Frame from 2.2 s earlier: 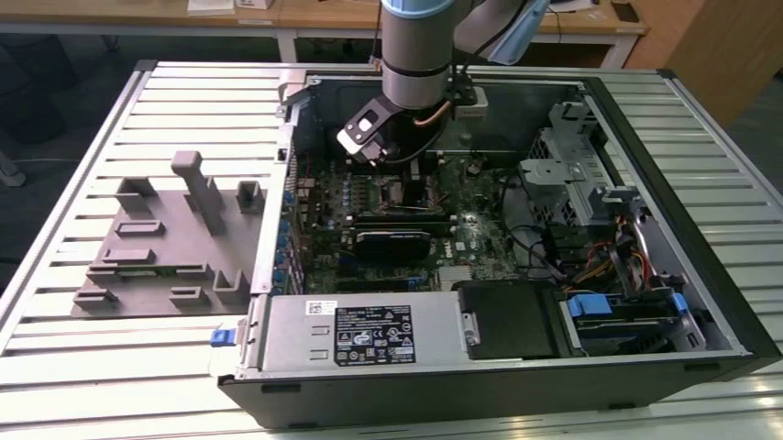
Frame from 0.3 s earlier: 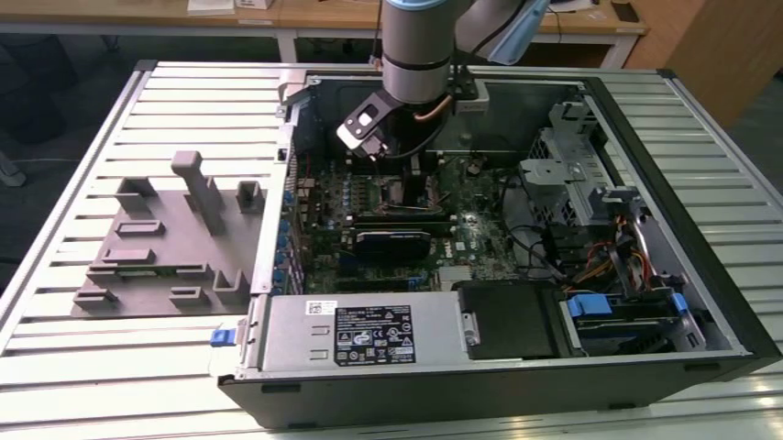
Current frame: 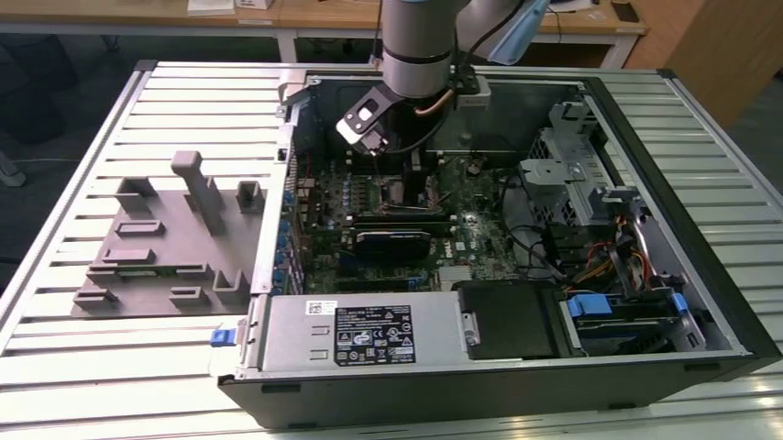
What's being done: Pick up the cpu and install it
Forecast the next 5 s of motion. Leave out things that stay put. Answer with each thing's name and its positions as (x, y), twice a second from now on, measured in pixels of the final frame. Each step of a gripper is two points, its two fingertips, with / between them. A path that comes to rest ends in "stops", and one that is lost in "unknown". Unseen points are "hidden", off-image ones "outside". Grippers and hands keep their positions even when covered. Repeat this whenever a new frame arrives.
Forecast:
gripper: (410, 202)/(408, 176) (411, 195)/(408, 169) (412, 187)/(409, 162) (412, 184)/(410, 158) (412, 183)/(410, 158) (412, 181)/(410, 162) (411, 177)/(410, 167) (411, 172)/(411, 171) stops

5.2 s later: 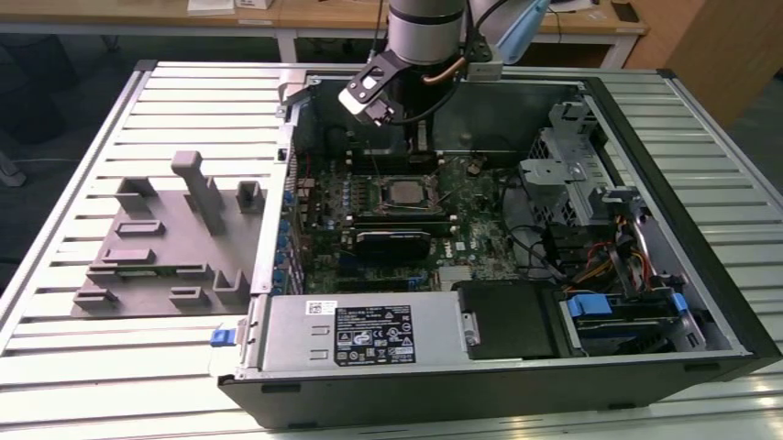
gripper: (414, 170)/(414, 170) (414, 170)/(414, 170) (414, 170)/(414, 170) (414, 169)/(414, 169) (415, 164)/(415, 164) (415, 164)/(415, 164) (418, 164)/(418, 164) (423, 164)/(423, 163) (430, 164)/(430, 163) (439, 164)/(439, 163) (448, 164)/(448, 163)

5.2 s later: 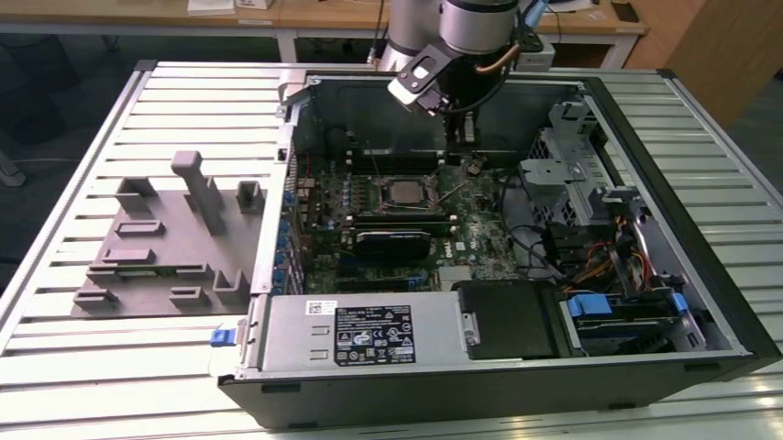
metal CPU socket cover frame: (449, 180) (449, 180) (449, 180) (449, 180) (449, 180) (449, 180) (449, 180) (448, 179) (445, 178) (437, 175) (426, 179)
gripper: (452, 163)/(452, 163) (461, 163)/(461, 163) (469, 163)/(469, 163) (474, 164)/(474, 163) (478, 166)/(477, 166) (477, 170)/(477, 170) (476, 172)/(476, 172) (475, 172)/(474, 172) (466, 172)/(466, 172) (456, 172)/(456, 172) (445, 173)/(445, 172)

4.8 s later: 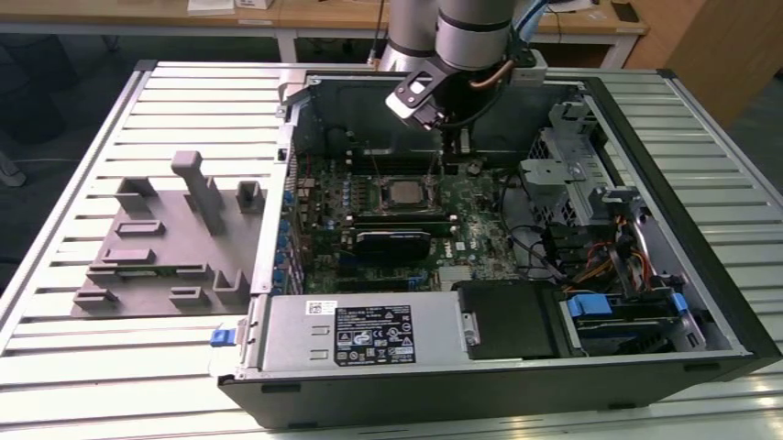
metal CPU socket cover frame: (432, 175) (417, 185) (407, 191) stops
gripper: (450, 172)/(450, 172) (438, 173)/(438, 172) (426, 173)/(426, 172) (417, 173)/(417, 173) (415, 174)/(415, 173) (414, 176)/(414, 176) (412, 179)/(412, 179) stops

